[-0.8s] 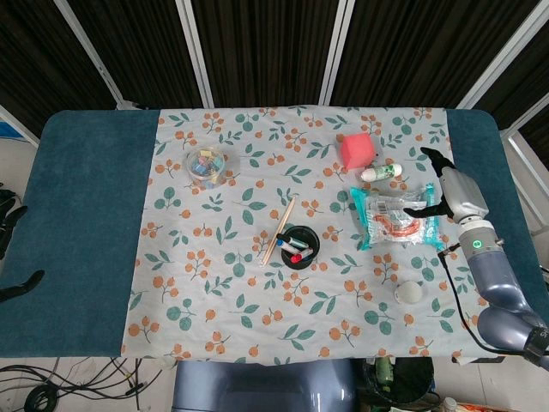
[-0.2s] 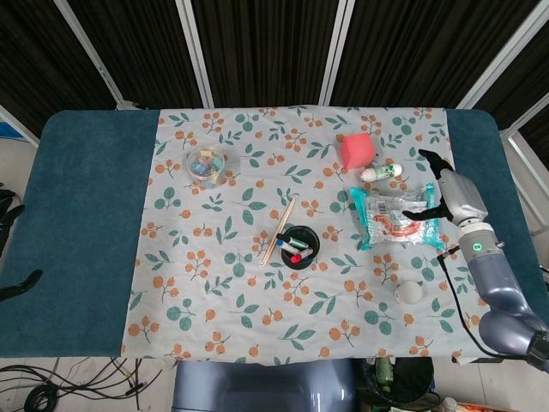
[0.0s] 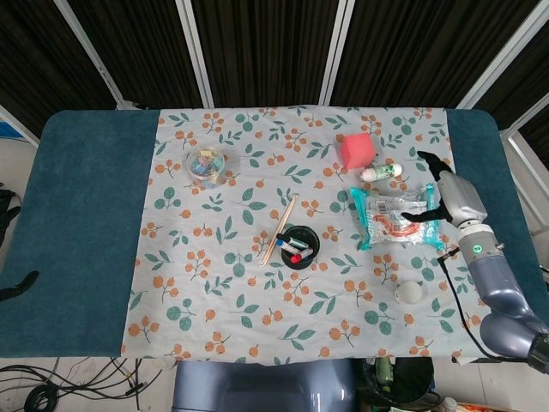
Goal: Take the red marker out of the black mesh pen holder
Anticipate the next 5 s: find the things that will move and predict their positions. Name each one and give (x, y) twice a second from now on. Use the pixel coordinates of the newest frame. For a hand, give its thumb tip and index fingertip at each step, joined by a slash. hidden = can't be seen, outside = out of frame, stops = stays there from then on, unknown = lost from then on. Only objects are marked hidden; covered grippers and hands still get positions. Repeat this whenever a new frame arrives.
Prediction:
right hand: (401, 213)/(418, 153) (390, 222)/(397, 162) (356, 245)/(354, 195) (326, 266)/(318, 227) (312, 280)/(307, 251) (303, 268)/(298, 248) (298, 268)/(294, 249) (298, 267)/(294, 250) stops

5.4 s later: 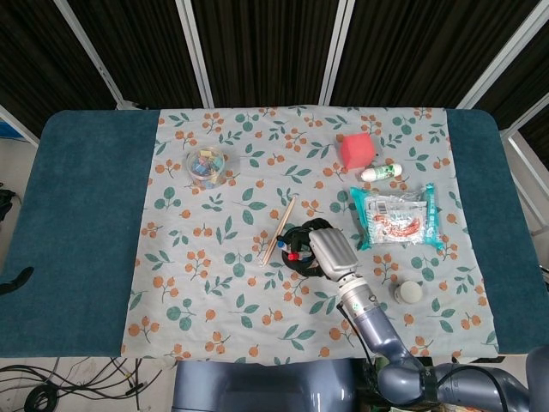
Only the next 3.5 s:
red marker: (300, 255) (307, 243) (341, 226) (383, 233) (390, 254) (384, 259) (374, 262) (374, 262)
right hand: (293, 262)/(294, 251) (301, 250)/(302, 238) (336, 230)/(337, 219) (379, 237)/(381, 227) (386, 259)/(386, 248) (386, 264)/(382, 245) (384, 267)/(376, 236) (373, 263)/(362, 202)

